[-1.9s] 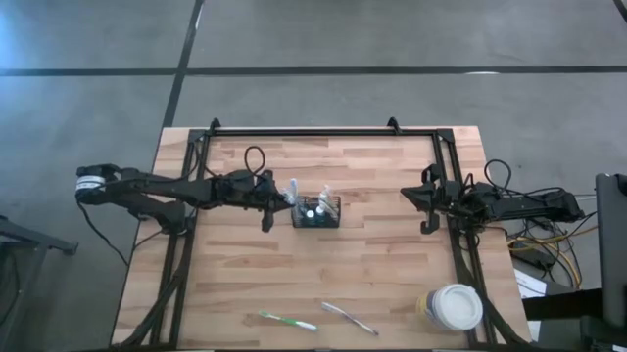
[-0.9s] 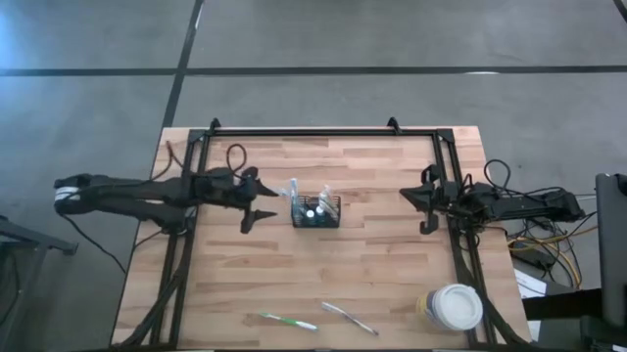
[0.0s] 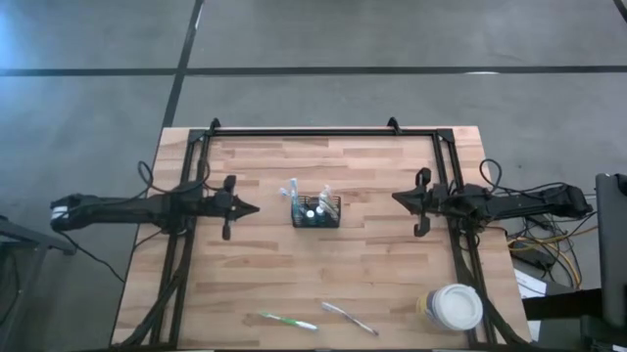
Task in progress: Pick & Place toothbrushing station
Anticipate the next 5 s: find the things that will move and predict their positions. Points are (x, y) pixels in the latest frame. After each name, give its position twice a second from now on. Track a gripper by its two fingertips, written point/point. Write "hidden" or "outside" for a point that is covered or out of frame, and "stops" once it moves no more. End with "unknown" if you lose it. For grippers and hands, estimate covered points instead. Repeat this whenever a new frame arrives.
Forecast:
purple and white toothbrush: (350, 318) (350, 318) (350, 318) (350, 318) (350, 318) (350, 318) (350, 318) (350, 318) (350, 317) (350, 316) (340, 286)
robot's right gripper: (392, 195)/(392, 195) (392, 194)/(392, 194) (382, 205)/(382, 205) (354, 251)/(356, 243) (344, 291)/(346, 274) (345, 314)/(349, 297) (346, 324)/(352, 309) (347, 323)/(352, 307) (346, 319)/(350, 305) (347, 309)/(347, 307) (340, 283)/(340, 282)

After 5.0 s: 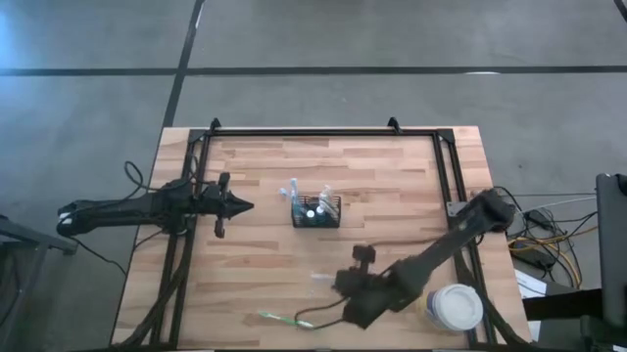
purple and white toothbrush: (340, 286) (364, 256) (376, 224) (387, 212) (398, 204) (407, 197) (414, 193) (383, 196) (352, 198) (334, 202) (328, 203)
robot's left gripper: (254, 206)/(254, 206) (254, 204)/(254, 205) (252, 199)/(252, 200) (251, 191)/(251, 192) (249, 191)/(249, 192) (250, 196)/(250, 197) stops
robot's right gripper: (340, 283)/(340, 282) (356, 254)/(356, 253) (375, 218)/(375, 217) (373, 212)/(373, 211) (392, 204)/(393, 203) (402, 197)/(402, 196) (410, 193)/(410, 192) (386, 191)/(386, 190) (348, 194)/(348, 194) (332, 201)/(332, 200) (328, 201)/(328, 201)

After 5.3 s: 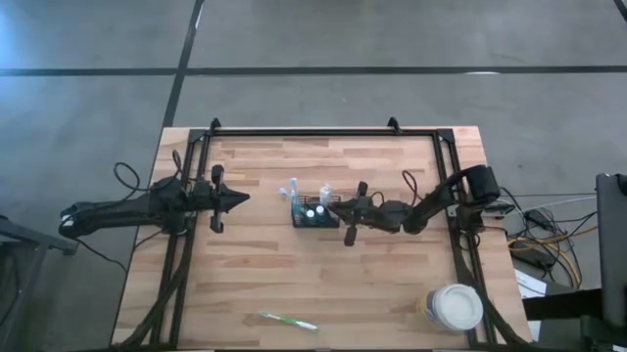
robot's right gripper: (327, 205)/(327, 204) (327, 210)/(327, 209) (325, 214)/(327, 209) (326, 217)/(330, 206) (327, 214)/(331, 202) (328, 214)/(331, 207) (331, 215)/(334, 207) (338, 218)/(340, 208) (378, 204)/(378, 202) (398, 201)/(398, 200) (400, 195)/(400, 195)

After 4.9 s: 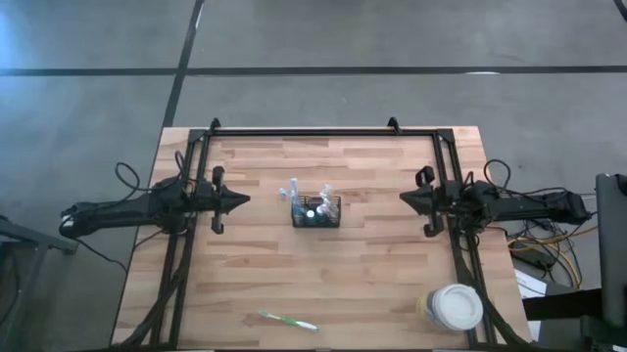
green and white toothbrush: (289, 321) (289, 321) (289, 321) (289, 321) (289, 321) (289, 321) (289, 321) (289, 321) (289, 319) (284, 309) (287, 267)
robot's left gripper: (250, 198)/(250, 199) (250, 198)/(250, 199) (250, 198)/(250, 199) (253, 212)/(253, 213) (265, 243)/(265, 244) (273, 283)/(268, 298) (276, 309)/(270, 327) (271, 312)/(266, 329) (273, 309)/(269, 323) (268, 313)/(267, 315) (263, 264)/(262, 266)

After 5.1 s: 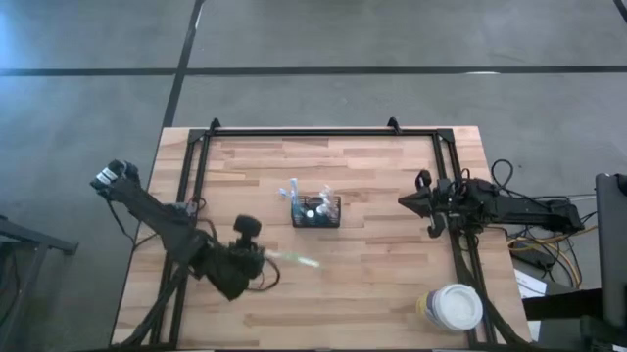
green and white toothbrush: (288, 257) (310, 216) (337, 200) (342, 196) (341, 194) (343, 191) (353, 190) (380, 190) (405, 190) (410, 189) (414, 189)
robot's left gripper: (265, 252)/(265, 253) (285, 201)/(284, 202) (311, 182)/(311, 183) (319, 180)/(318, 180) (321, 177)/(321, 177) (322, 177)/(321, 178) (315, 174)/(312, 183) (270, 187)/(269, 196) (254, 195)/(254, 195) stops
robot's right gripper: (399, 201)/(399, 201) (382, 188)/(383, 178) (354, 197)/(352, 180) (350, 207)/(346, 191) (346, 206)/(344, 193) (343, 199)/(343, 198) (356, 194)/(356, 193) (380, 193)/(380, 192) (399, 192)/(399, 191) (409, 190)/(409, 189) (409, 191)/(409, 190)

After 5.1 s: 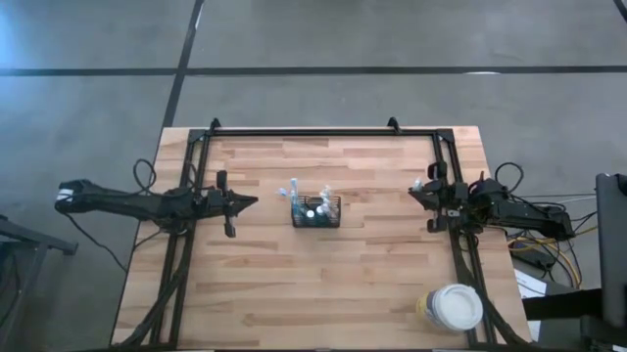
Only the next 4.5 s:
green and white toothbrush: (415, 189) (414, 188) (413, 188) (411, 187) (403, 183) (377, 185) (323, 194) (285, 201) stops
robot's left gripper: (255, 197)/(255, 197) (256, 200)/(256, 200) (257, 201)/(257, 202) (257, 203)/(257, 204) (256, 201)/(256, 201) (250, 188)/(250, 190) (262, 178)/(264, 189) (275, 179)/(277, 194) (272, 187)/(272, 205) (283, 189)/(283, 207)
robot's right gripper: (409, 191)/(409, 190) (409, 191)/(409, 190) (408, 192)/(408, 191) (407, 192)/(407, 192) (405, 187)/(405, 186) (381, 181)/(381, 180) (318, 192)/(318, 191) (280, 204)/(280, 203) stops

